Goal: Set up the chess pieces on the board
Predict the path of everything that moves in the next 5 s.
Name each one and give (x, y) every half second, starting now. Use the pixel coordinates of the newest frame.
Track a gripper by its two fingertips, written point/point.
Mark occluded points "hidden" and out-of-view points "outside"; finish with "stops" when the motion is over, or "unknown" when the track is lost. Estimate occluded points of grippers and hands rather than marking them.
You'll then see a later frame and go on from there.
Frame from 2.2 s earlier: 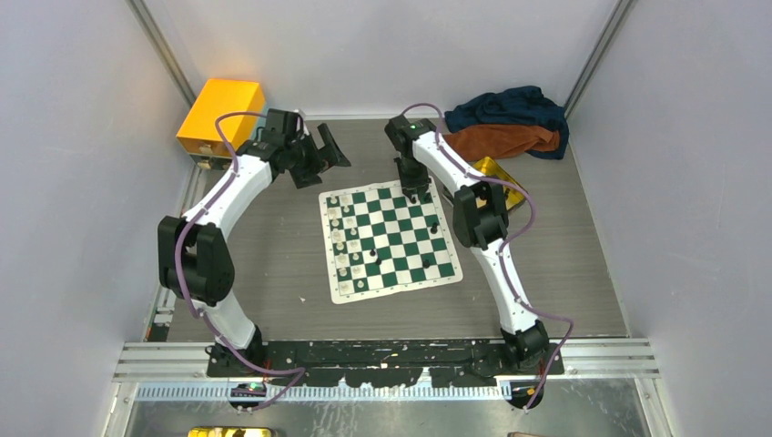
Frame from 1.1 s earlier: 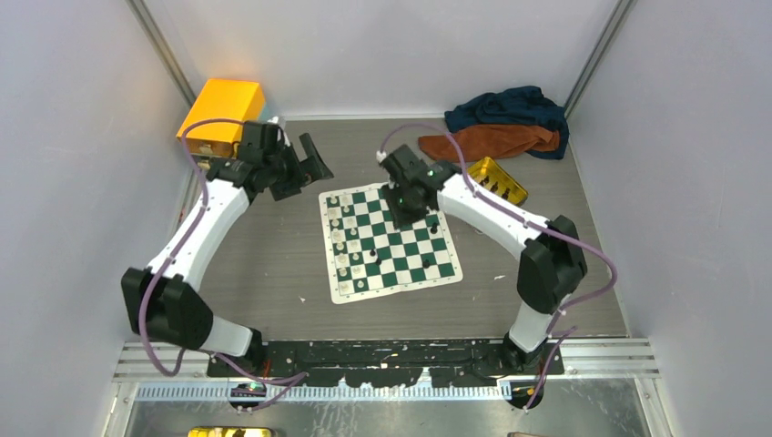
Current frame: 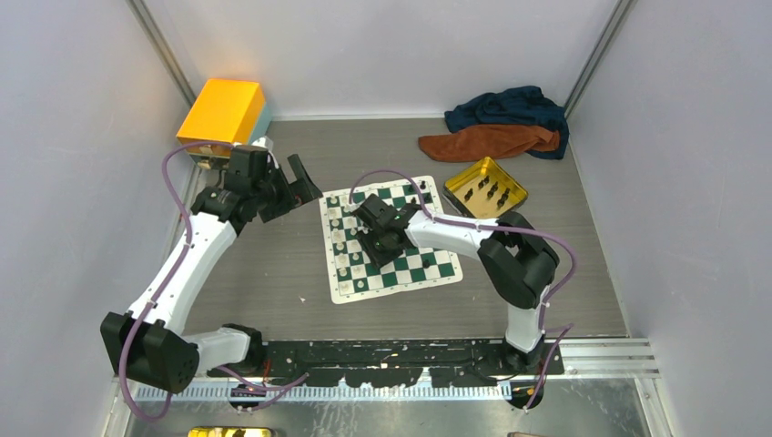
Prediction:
right gripper: (374, 266)/(384, 264) (375, 263)/(383, 261) (376, 258)/(383, 256) (385, 238)/(393, 237) (405, 210)/(413, 209) (412, 213)/(419, 212) (413, 212)/(420, 211) (412, 212)/(420, 211) (410, 211)/(422, 209) (403, 213)/(415, 211) (383, 234)/(395, 232)

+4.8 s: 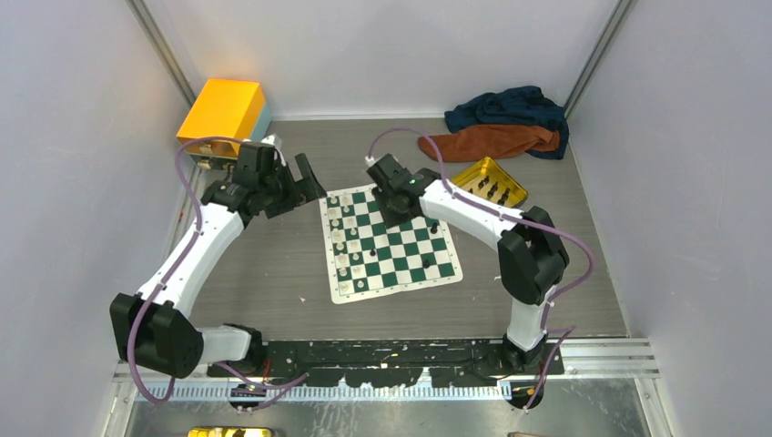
black chess pawn: (373, 252) (373, 252) (373, 252) (373, 252) (373, 251) hidden hidden (417, 221) stops
right gripper: (388, 227)/(401, 225) (370, 250)/(382, 246) (368, 253)/(379, 250) (367, 254)/(377, 252) (369, 252)/(376, 251) (386, 228)/(393, 227) (401, 222)/(409, 221) (413, 222)/(420, 221) (417, 222)/(425, 221) stops

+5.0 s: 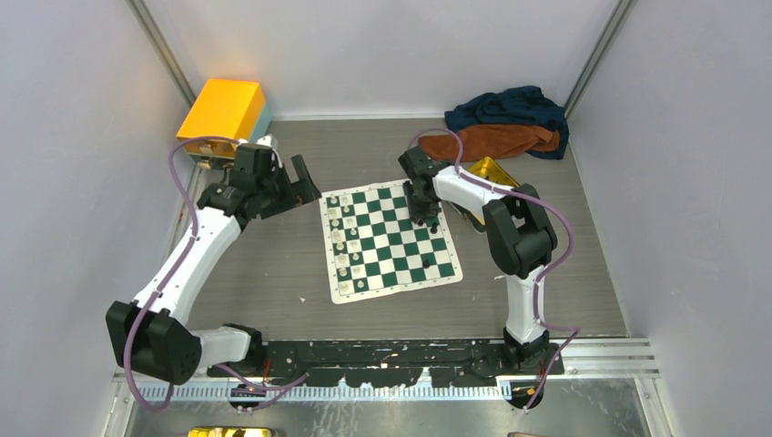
black chess piece: (426, 262) (426, 262) (426, 262) (426, 262) (426, 262) (426, 262) hidden hidden hidden (428, 209) (428, 207)
left gripper: (321, 197)/(292, 209) (323, 196)/(294, 209) (325, 196)/(297, 209) (329, 196)/(300, 210) (331, 197)/(302, 210) (332, 195)/(303, 209) (333, 189)/(305, 202) stops
right gripper: (415, 223)/(427, 222) (420, 236)/(432, 235) (426, 250)/(437, 249) (425, 261)/(436, 260) (422, 263)/(432, 262) (422, 260)/(430, 258) (420, 239)/(428, 238) (419, 219)/(426, 218) (422, 212)/(429, 211) stops

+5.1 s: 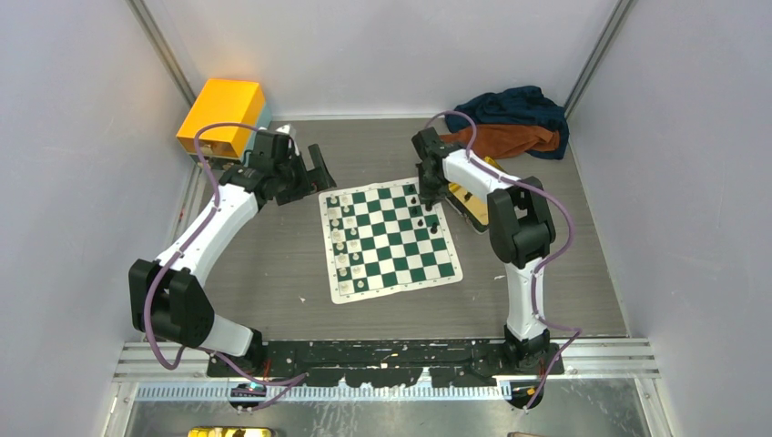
right gripper: (425, 206)/(432, 205) (425, 206)/(432, 205) (425, 206)/(432, 205) (425, 206)/(432, 205) (424, 206)/(432, 205) (424, 206)/(434, 205) (423, 205)/(435, 204) (423, 204)/(435, 203) (425, 203)/(437, 202) (429, 214)/(440, 213) (431, 224)/(442, 222)

